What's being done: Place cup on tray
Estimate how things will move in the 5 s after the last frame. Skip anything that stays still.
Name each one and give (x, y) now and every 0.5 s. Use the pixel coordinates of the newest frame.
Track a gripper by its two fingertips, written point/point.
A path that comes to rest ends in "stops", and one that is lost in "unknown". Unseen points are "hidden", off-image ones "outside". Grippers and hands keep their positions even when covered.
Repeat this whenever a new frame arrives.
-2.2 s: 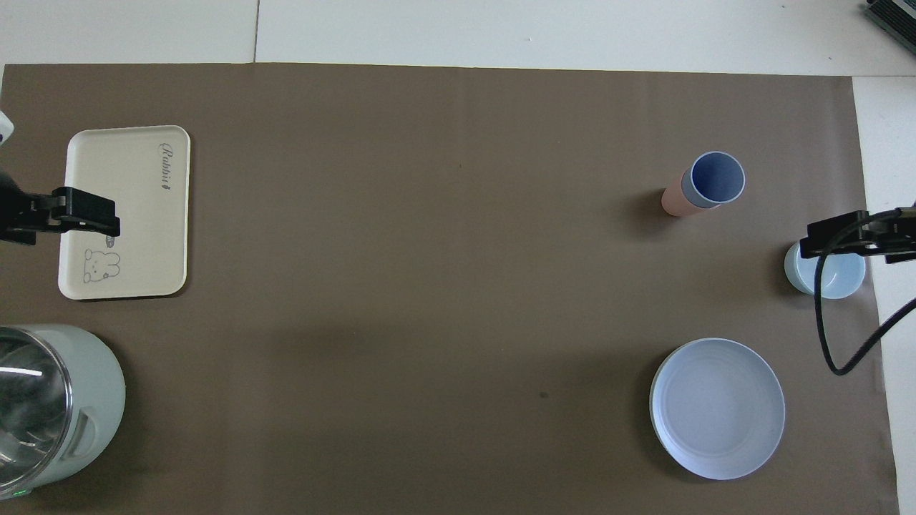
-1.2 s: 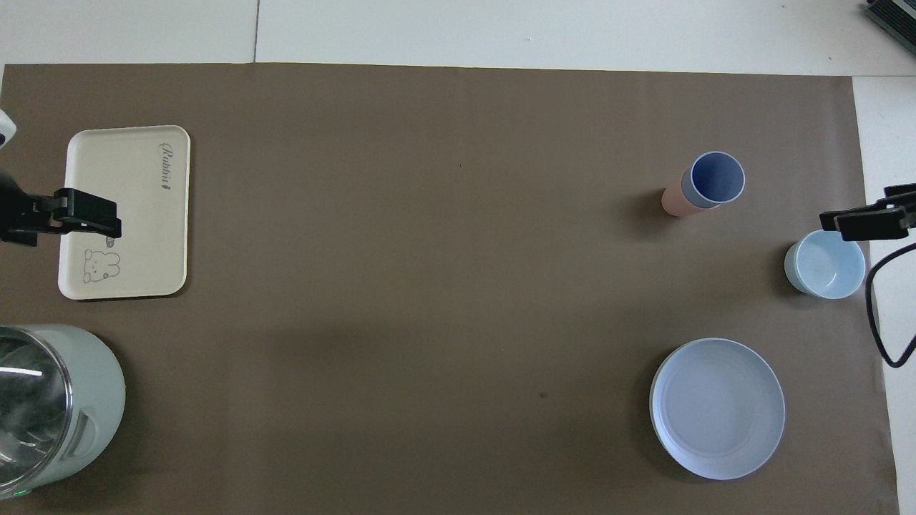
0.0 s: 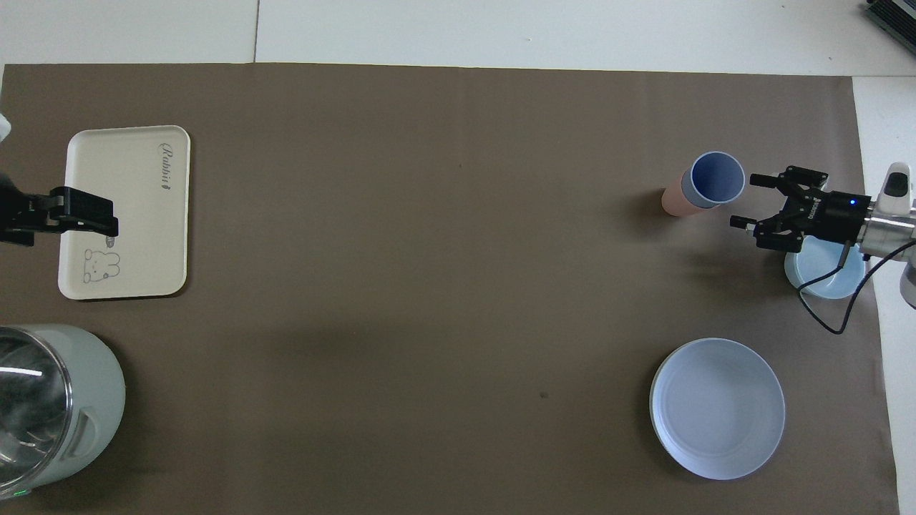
blue ribbed cup: (707, 183) (704, 177) (703, 181) (702, 183) (705, 179) (721, 169) (724, 167) (670, 186) (629, 203) (634, 202) (638, 203)
pink cup: (693, 192) (689, 188) (688, 190) (688, 191) (690, 188) (709, 181) (727, 186) (690, 202) (657, 212) stops
robot's left gripper: (109, 226)/(29, 236) (107, 222)/(27, 232) (107, 221)/(27, 231) (107, 220)/(27, 230) (107, 221)/(27, 230) (156, 208)/(90, 224) (263, 155)/(220, 189) (434, 151)/(392, 193) (564, 187)/(522, 222) (614, 218)/(577, 244) (604, 216)/(597, 222)
robot's right gripper: (749, 178)/(730, 217) (723, 168)/(703, 207) (715, 175)/(695, 214) (700, 173)/(680, 213) (694, 168)/(675, 202) (716, 161)/(698, 198) (740, 160)/(714, 205) (691, 176)/(664, 229) (655, 185)/(633, 242) stops

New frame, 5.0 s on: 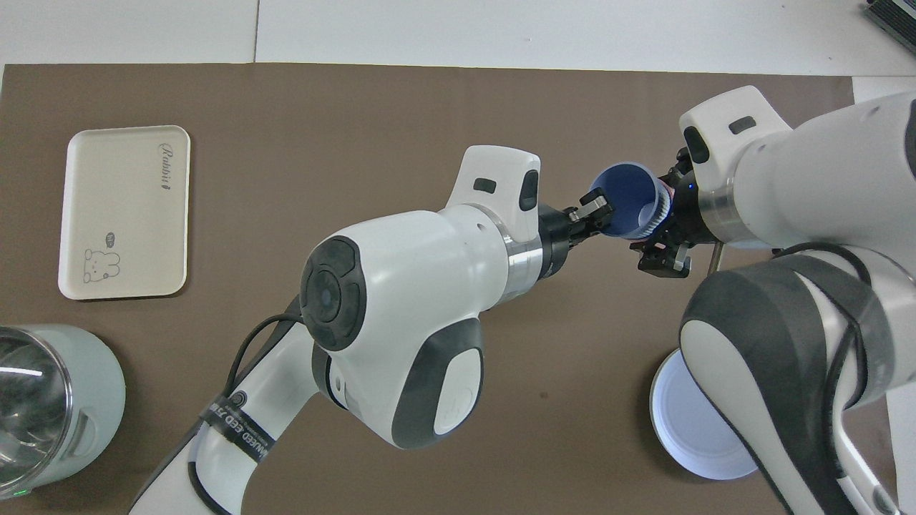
blue ribbed cup: (638, 203) (638, 202) (606, 177) (405, 106) (193, 105) (89, 151) (105, 174) (100, 183) (91, 188) stops
pink cup: (660, 210) (660, 210) (655, 209) (658, 202) (681, 162) (698, 133) (698, 127) (695, 143) (690, 163) (688, 167) (688, 170)
robot's left gripper: (604, 216)/(597, 221) (600, 212)/(597, 214) (559, 175)/(556, 177) (363, 102)/(361, 105) (119, 101)/(116, 103) (43, 151)/(40, 152) (67, 172)/(65, 173) (54, 182)/(52, 183) (58, 171)/(41, 178) (44, 151)/outside (86, 155)/(18, 168)
robot's right gripper: (660, 185)/(638, 243) (659, 185)/(638, 242) (656, 179)/(634, 236) (657, 179)/(636, 237) (694, 130)/(663, 181) (709, 109)/(680, 148) (707, 102)/(680, 132) (703, 125)/(682, 157) (697, 145)/(676, 176) (695, 149)/(673, 181) (713, 139)/(688, 178)

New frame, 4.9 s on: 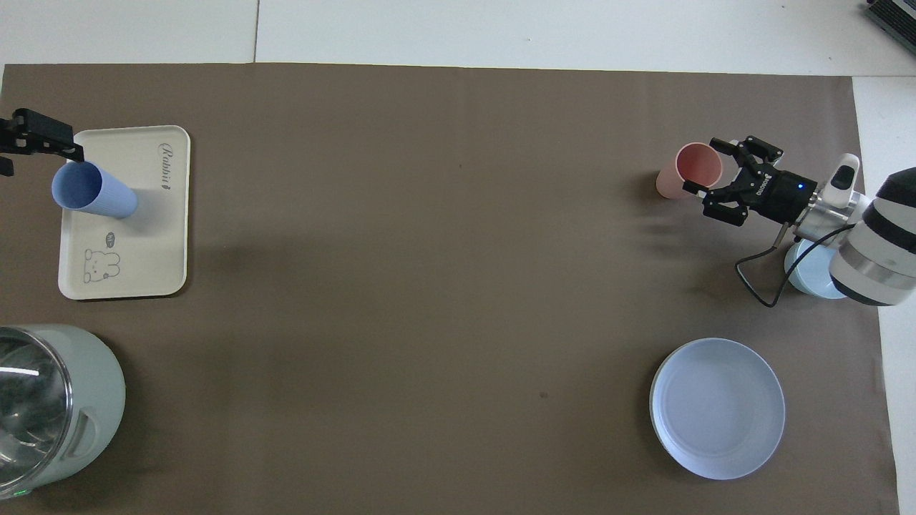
robot's left gripper: (76, 154)/(9, 167) (92, 174)/(10, 184) (95, 217)/(11, 226) (101, 230)/(19, 238) (98, 230)/(16, 239) (113, 232)/(33, 241) stops
robot's right gripper: (709, 142)/(684, 180) (741, 128)/(716, 170) (792, 142)/(763, 181) (800, 172)/(746, 205) (867, 216)/(795, 230) outside/(852, 256) outside/(837, 253) stops

